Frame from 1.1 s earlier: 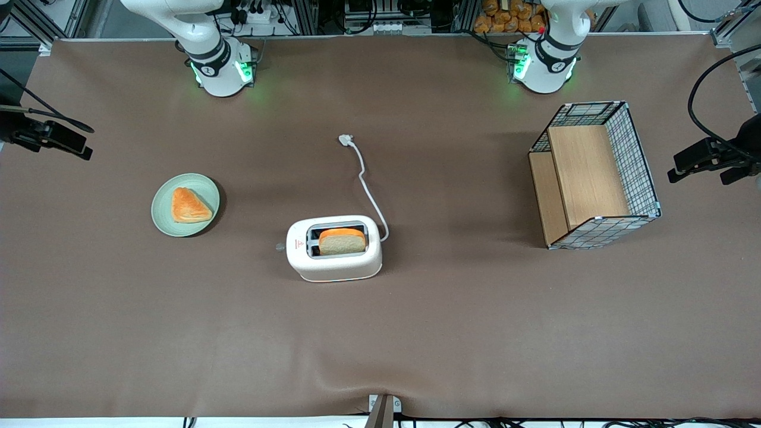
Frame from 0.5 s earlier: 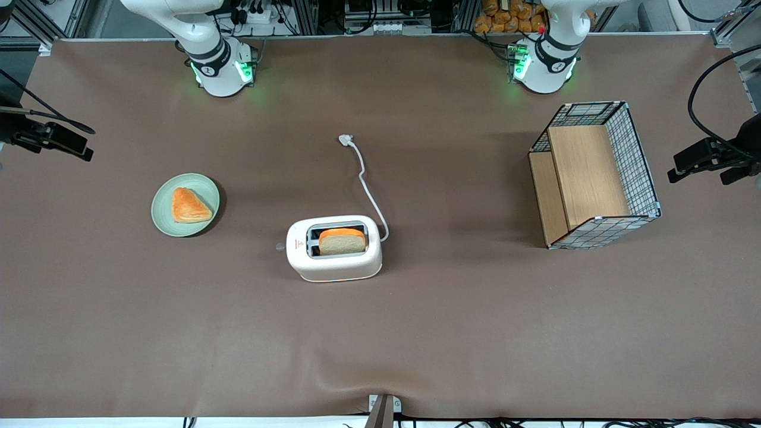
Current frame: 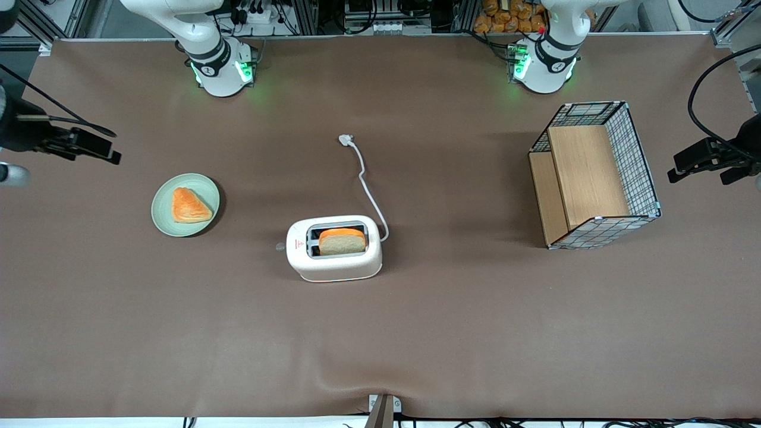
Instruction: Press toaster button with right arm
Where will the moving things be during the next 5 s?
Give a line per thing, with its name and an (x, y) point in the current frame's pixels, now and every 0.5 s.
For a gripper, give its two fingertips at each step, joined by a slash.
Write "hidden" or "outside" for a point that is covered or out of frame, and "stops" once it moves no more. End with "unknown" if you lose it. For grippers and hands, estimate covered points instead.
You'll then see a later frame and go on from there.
gripper: (80, 157)/(120, 160) (152, 169)/(192, 167) (178, 181)/(212, 180) (219, 208)/(223, 208) (248, 238)/(249, 238) (266, 238)/(267, 238) (278, 242)/(278, 242) (284, 247)/(284, 247) stops

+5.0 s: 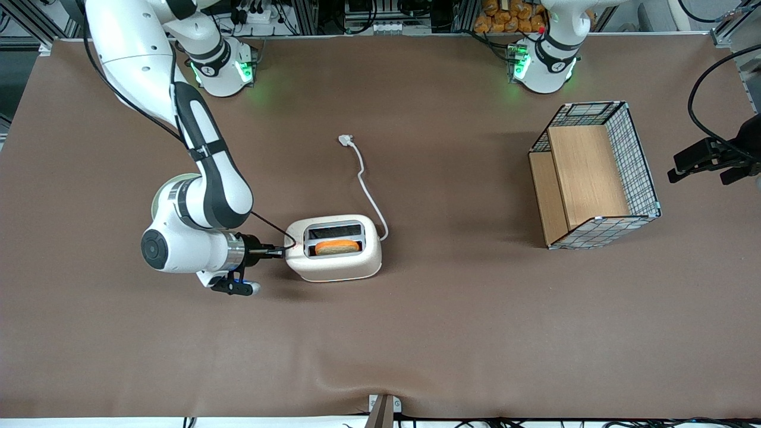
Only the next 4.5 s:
gripper: (285, 251)/(285, 251) (283, 251)/(284, 251) (253, 259)/(268, 259) (191, 258)/(222, 257) (130, 230)/(164, 228) (106, 219)/(143, 216) (82, 191)/(123, 188) (49, 153)/(93, 155) (38, 146)/(84, 152) (38, 147)/(84, 152)

